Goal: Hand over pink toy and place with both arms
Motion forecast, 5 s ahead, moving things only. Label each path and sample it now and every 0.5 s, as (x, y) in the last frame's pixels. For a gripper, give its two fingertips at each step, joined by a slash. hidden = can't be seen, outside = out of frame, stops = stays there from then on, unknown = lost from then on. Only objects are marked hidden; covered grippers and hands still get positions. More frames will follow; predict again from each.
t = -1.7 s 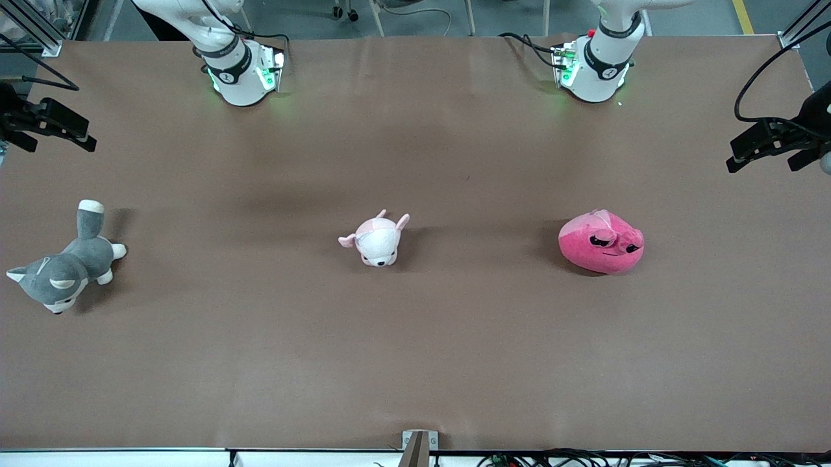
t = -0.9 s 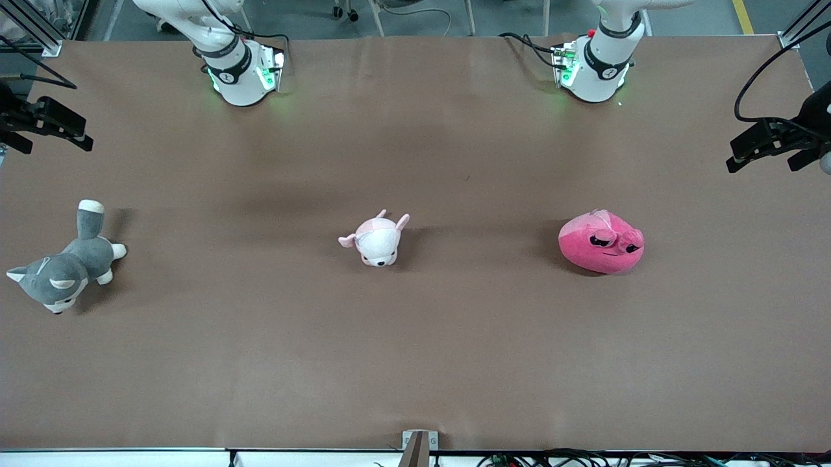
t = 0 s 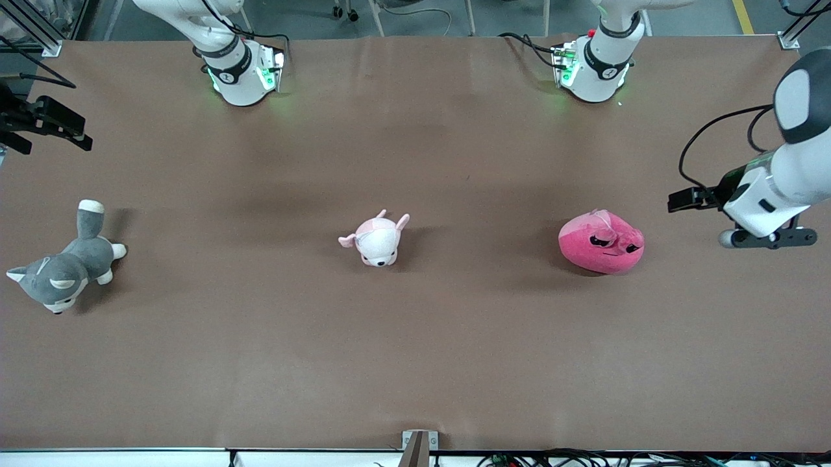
bright pink round plush toy: (601, 243) (601, 243) (601, 243) (601, 243) (600, 244) (597, 246) (546, 223) (466, 187) (417, 167) (390, 158) (362, 149)
robot's left gripper: (672, 207)/(717, 206) (638, 226)/(679, 223) (624, 237)/(662, 234) (619, 244)/(651, 240) (623, 243)/(639, 240) (614, 237)/(619, 236) (571, 208)/(576, 206) (478, 156)/(483, 155) (388, 140)/(393, 139) (353, 117)/(358, 117) (352, 118)/(358, 118)
robot's right gripper: (32, 149)/(88, 145) (32, 149)/(88, 145) (32, 149)/(88, 145) (32, 149)/(88, 145) (32, 149)/(88, 145) (32, 149)/(88, 145) (31, 149)/(88, 145) (11, 149)/(67, 148) (60, 203)/(107, 203) (110, 183)/(149, 202) (209, 132)/(238, 166)

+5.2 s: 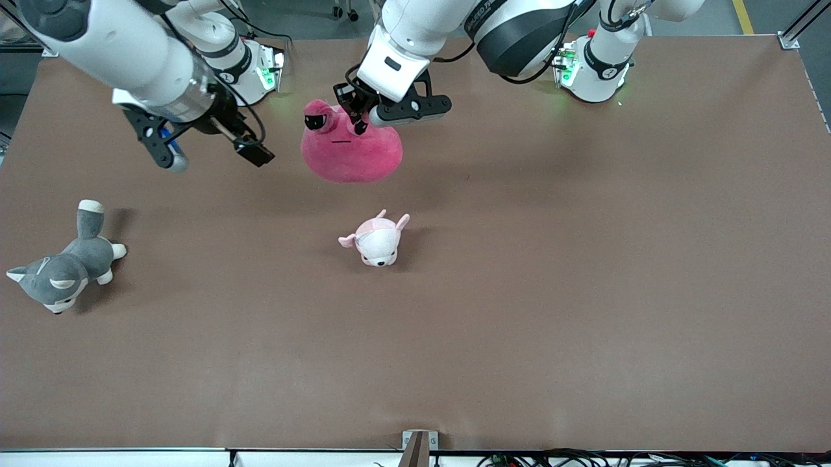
bright pink round plush toy: (352, 145) (352, 145) (352, 145) (343, 150) (304, 171) (258, 199) (213, 233) (217, 242) (222, 251) stops
robot's left gripper: (352, 118)/(358, 118) (352, 119)/(358, 118) (352, 119)/(358, 118) (353, 119)/(358, 118) (343, 119)/(371, 116) (417, 136)/(464, 126) (597, 123)/(652, 114) (718, 132)/(777, 129) (738, 131)/(796, 129) (737, 138)/(795, 135) (737, 142)/(795, 139)
robot's right gripper: (243, 121)/(269, 156) (289, 106)/(312, 142) (309, 108)/(324, 131) (317, 118)/(319, 122) (292, 133)/(294, 137) (211, 180)/(213, 184) (183, 217)/(185, 220) (197, 229)/(200, 232) (180, 230)/(200, 245) (115, 249)/(151, 258) (90, 240)/(132, 246)

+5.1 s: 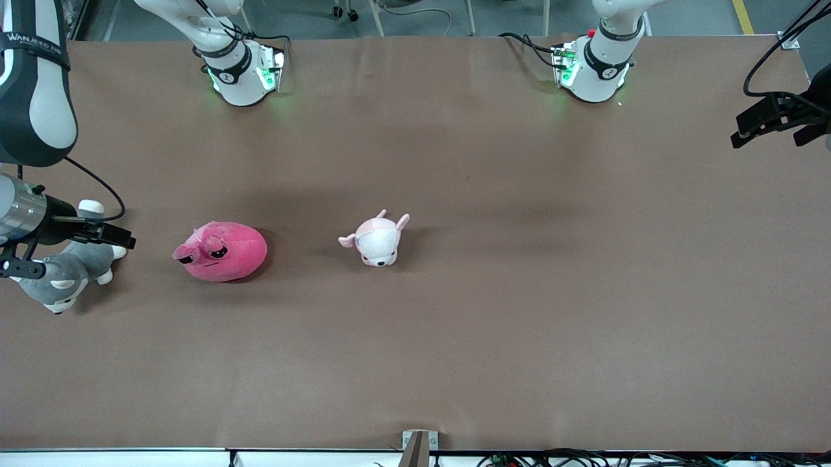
robot's left gripper: (735, 144)/(793, 141) (733, 174)/(788, 173) stops
robot's right gripper: (88, 239)/(130, 244) (67, 229)/(113, 231) (51, 226)/(98, 229) (54, 209)/(101, 212) (36, 182)/(87, 183) (28, 166)/(82, 166) (26, 142)/(81, 142) (32, 148)/(87, 147) (32, 149)/(87, 148) (39, 148)/(95, 146) (43, 142)/(98, 140)

